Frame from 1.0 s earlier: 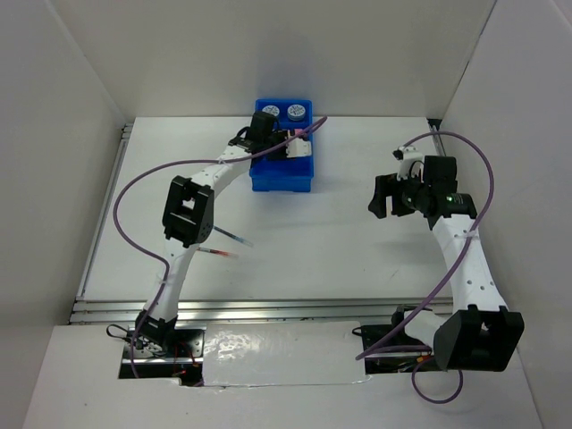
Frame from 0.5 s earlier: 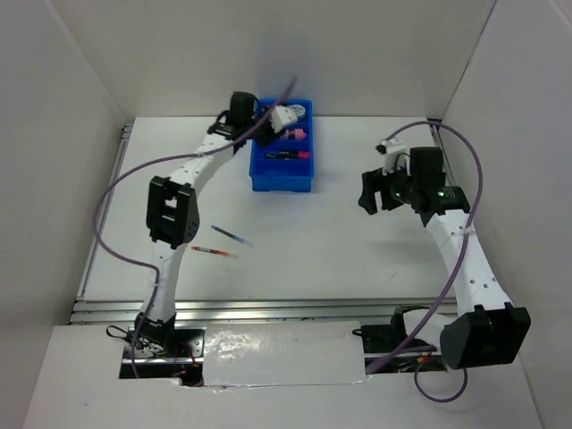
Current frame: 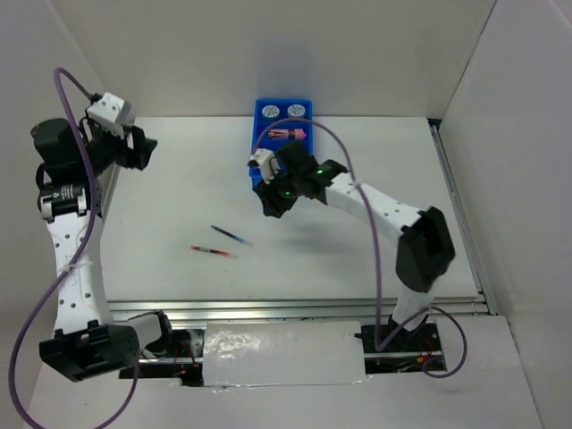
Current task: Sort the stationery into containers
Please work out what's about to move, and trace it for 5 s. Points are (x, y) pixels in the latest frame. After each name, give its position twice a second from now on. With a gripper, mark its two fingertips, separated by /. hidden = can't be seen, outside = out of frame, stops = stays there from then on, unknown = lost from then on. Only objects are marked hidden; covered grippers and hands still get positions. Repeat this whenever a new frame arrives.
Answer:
blue pen: (231, 235) (231, 235) (231, 235) (231, 234) (244, 215) (275, 174) (286, 165) (284, 168) (283, 172) hidden (282, 173)
robot's left gripper: (131, 128)/(157, 140) (143, 183)/(167, 189) (145, 185)/(170, 191) (146, 186)/(170, 191) (147, 183)/(171, 189) (151, 177)/(175, 183) (157, 180)/(179, 186) (158, 185)/(181, 191) (159, 188)/(181, 193) (147, 191)/(171, 193) (144, 193)/(168, 193)
robot's right gripper: (266, 213)/(274, 202) (232, 224)/(239, 214) (229, 241)/(235, 232) (229, 237)/(232, 231) (240, 234)/(241, 233) (278, 151)/(279, 150) (282, 168)/(282, 167) (277, 165)/(277, 164) (278, 171)/(279, 160) (237, 174)/(240, 164) (220, 251)/(225, 237)

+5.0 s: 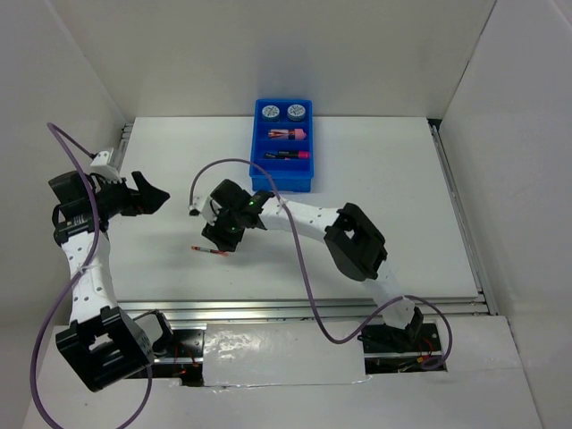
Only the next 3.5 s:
red-orange pen: (214, 252) (214, 252) (214, 251) (242, 198) (284, 163) (282, 168) stops
robot's left gripper: (144, 193)/(168, 193) (144, 194)/(167, 193) (142, 191)/(166, 190) (142, 185)/(164, 184) (149, 184)/(172, 184) (149, 185)/(172, 184) (140, 171)/(164, 169) (140, 180)/(166, 178)
robot's right gripper: (220, 251)/(225, 237) (214, 258)/(218, 245) (215, 252)/(216, 251) (244, 201)/(244, 199) (285, 161)/(285, 159) (281, 168)/(282, 165) (278, 170)/(280, 155) (380, 148)/(409, 139)

